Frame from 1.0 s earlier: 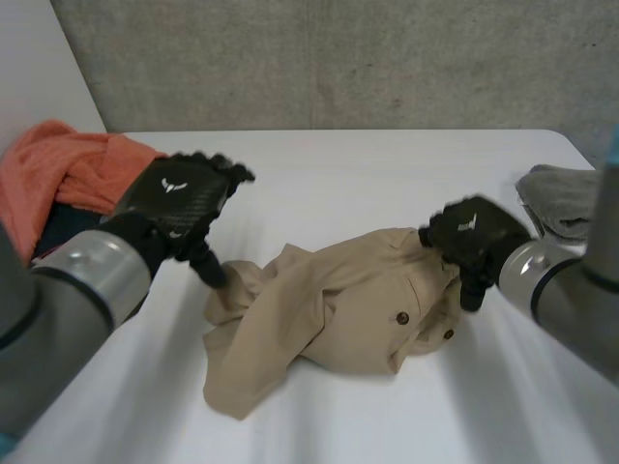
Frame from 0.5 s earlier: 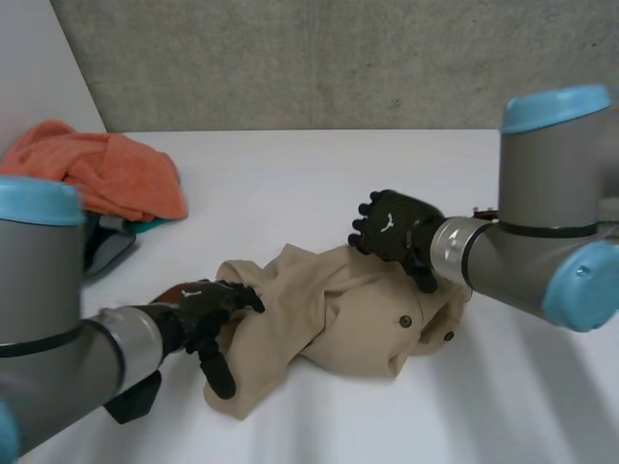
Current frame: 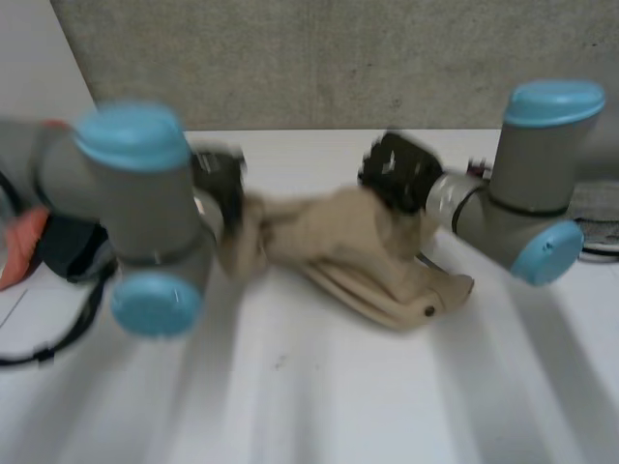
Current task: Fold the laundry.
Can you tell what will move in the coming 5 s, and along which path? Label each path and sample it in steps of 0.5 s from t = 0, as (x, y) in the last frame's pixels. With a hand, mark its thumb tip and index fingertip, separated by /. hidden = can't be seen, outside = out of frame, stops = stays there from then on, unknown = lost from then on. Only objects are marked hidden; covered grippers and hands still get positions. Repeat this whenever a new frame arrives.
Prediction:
tan shorts: (342, 249) (266, 211) (232, 200) (234, 237) (297, 241) (306, 91) (322, 118) (338, 233) (334, 226) (328, 200) (321, 169)
left robot hand: (234, 229)/(241, 188) (222, 229)/(234, 191) (203, 215)/(220, 176) (177, 150)/(187, 128) (179, 238)/(196, 205) outside outside (208, 261)/(230, 194) (218, 306)/(241, 247) (203, 231)/(221, 188) (181, 125)/(193, 101)
right robot hand: (397, 210)/(363, 184) (422, 248)/(390, 212) (409, 261)/(370, 200) (359, 258)/(339, 228) (451, 207)/(428, 178) (461, 96)/(446, 68) (462, 142)/(441, 98) (456, 268)/(423, 204) (451, 287)/(413, 240) (464, 231)/(434, 197) (483, 155)/(462, 133)

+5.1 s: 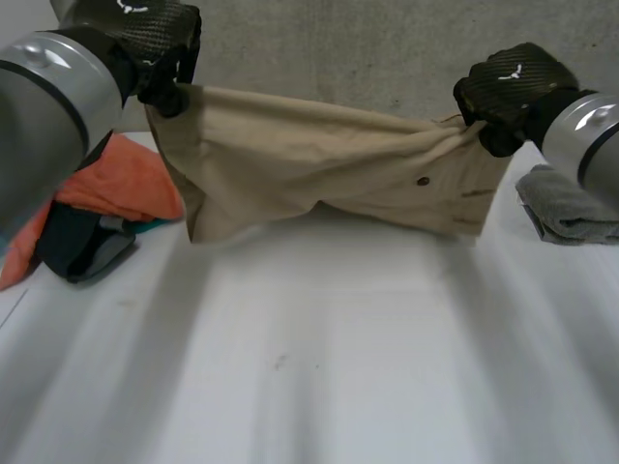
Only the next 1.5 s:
tan shorts: (319, 162) (331, 169) (306, 97) (320, 229)
left robot hand: (177, 104)/(188, 83) (200, 79)/(213, 62) (172, 84)/(180, 64) (198, 299)/(223, 269)
right robot hand: (486, 140)/(468, 121) (466, 133)/(447, 108) (442, 109)/(424, 77) (446, 273)/(419, 248)

